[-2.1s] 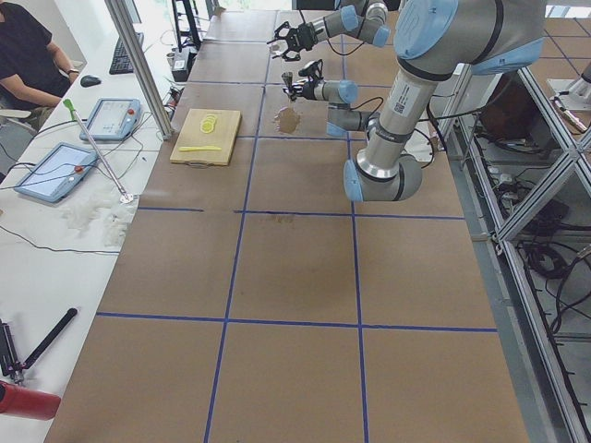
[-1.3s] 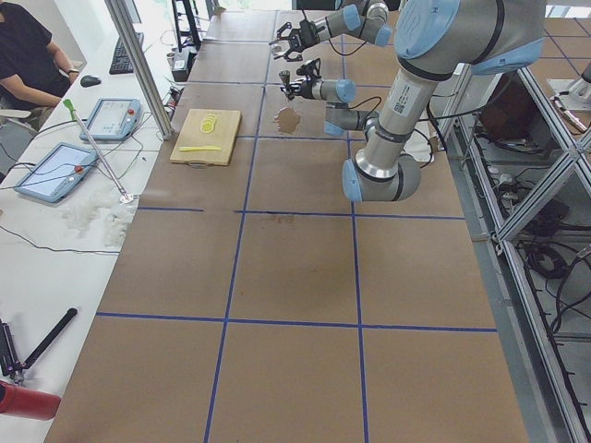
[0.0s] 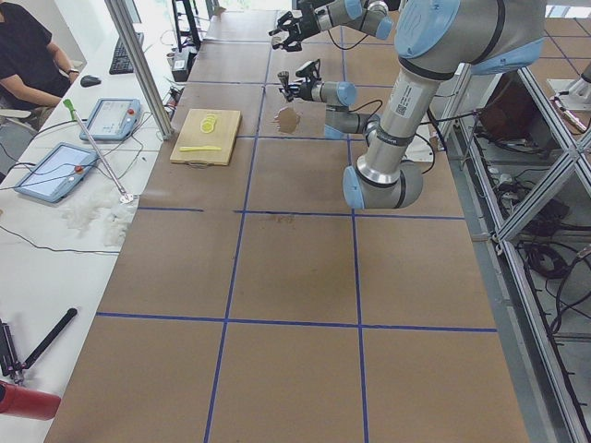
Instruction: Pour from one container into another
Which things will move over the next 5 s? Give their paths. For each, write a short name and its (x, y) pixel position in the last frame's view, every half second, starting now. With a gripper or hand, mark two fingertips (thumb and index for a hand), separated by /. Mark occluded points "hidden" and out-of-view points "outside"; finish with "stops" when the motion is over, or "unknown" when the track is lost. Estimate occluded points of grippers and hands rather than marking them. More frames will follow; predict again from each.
steel jigger: (285, 86) (271, 98) (258, 110) (244, 122) (242, 139) (244, 167) (247, 197) (257, 201) (266, 206) (271, 208) (276, 210)
small clear glass: (276, 41) (278, 39) (280, 36) (281, 34) (284, 36) (287, 39) stops
robot's left gripper: (279, 91)/(282, 89) (265, 99)/(268, 97) (249, 103)/(252, 100) (239, 126)/(241, 122) (238, 148)/(240, 144) (236, 173)/(237, 168) (241, 203)/(242, 198) (254, 210)/(254, 205) (265, 214)/(264, 209) (269, 214)/(269, 209) (270, 213)/(270, 207)
robot's right gripper: (271, 46)/(268, 34) (271, 43)/(269, 33) (276, 43)/(274, 34) (279, 44)/(278, 35) (283, 45)/(282, 37) (285, 52)/(284, 45) stops

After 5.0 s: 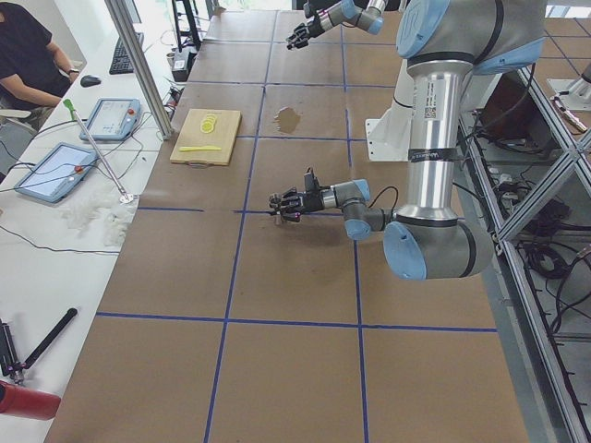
small clear glass: (290, 42) (290, 42) (290, 43) (291, 44) (292, 46) (294, 50) (297, 56) (298, 62) (299, 67) (300, 70) (300, 73)
robot's left gripper: (270, 213)/(270, 207) (271, 214)/(271, 204) (275, 217)/(275, 199) (277, 220)/(277, 200) (284, 224)/(284, 204) (295, 219)/(297, 199) (306, 213)/(309, 192) (312, 205)/(315, 184) (314, 200)/(317, 179) stops
robot's right gripper: (289, 51)/(288, 44) (289, 51)/(288, 45) (289, 51)/(289, 45) (290, 52)/(289, 46) (291, 54)/(290, 48) (293, 60)/(293, 54) (295, 64)/(295, 58) (297, 69)/(296, 63) (297, 76)/(297, 71) (295, 81)/(295, 75) (296, 81)/(296, 75)

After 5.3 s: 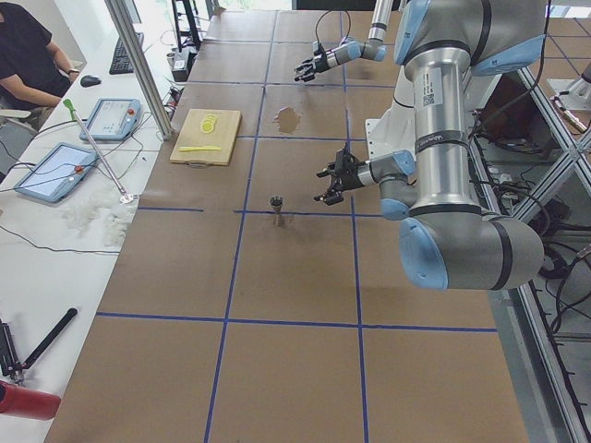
human hand on the left: outside outside outside outside outside outside outside outside outside (70, 74)/(75, 78) (90, 74)/(98, 78)
robot's left gripper: (315, 198)/(318, 177) (315, 198)/(318, 176) (315, 196)/(318, 175) (315, 196)/(318, 174) (317, 192)/(320, 171) (321, 178)/(325, 156) (322, 159)/(326, 136) (311, 151)/(318, 129) (285, 147)/(297, 128) (230, 176)/(248, 160) (193, 222)/(218, 205)
robot's right gripper: (296, 82)/(296, 74) (297, 83)/(297, 72) (299, 81)/(299, 70) (303, 78)/(302, 68) (310, 72)/(308, 62) (315, 67)/(313, 58) (318, 59)/(315, 51) (308, 49)/(306, 41) (293, 42)/(290, 32) (280, 34)/(277, 23) (280, 27)/(276, 18)

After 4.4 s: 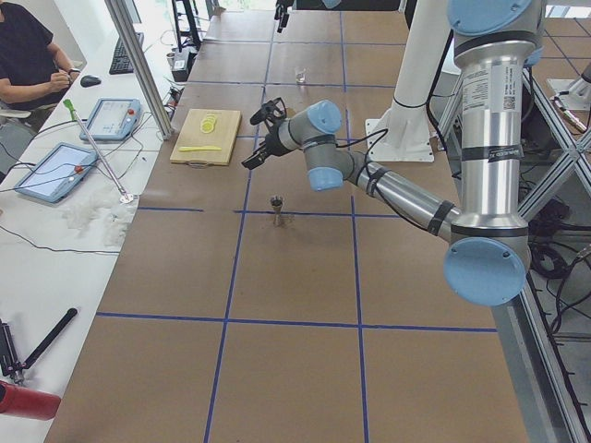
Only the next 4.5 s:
black computer mouse: (90, 81) (98, 81) (103, 80) stops
human hand on the left: (66, 74)/(71, 78) (86, 74)/(93, 78) (95, 74)/(103, 78) (79, 75)/(87, 80) (74, 81)/(80, 86) (66, 87)/(71, 91) (45, 87)/(50, 91) (51, 90)/(56, 96) (56, 94)/(62, 101) (61, 97)/(68, 106)
robot's left gripper: (242, 167)/(258, 151) (196, 214)/(220, 198) (182, 245)/(211, 229) (199, 293)/(225, 272) (224, 316)/(244, 288) (243, 313)/(257, 282) (244, 315)/(256, 283) stops
robot's right gripper: (281, 35)/(278, 24) (279, 28)/(276, 18) (281, 27)/(277, 19) (281, 28)/(278, 21) (287, 19)/(286, 13) (298, 16)/(298, 10) (302, 12)/(303, 6) stops

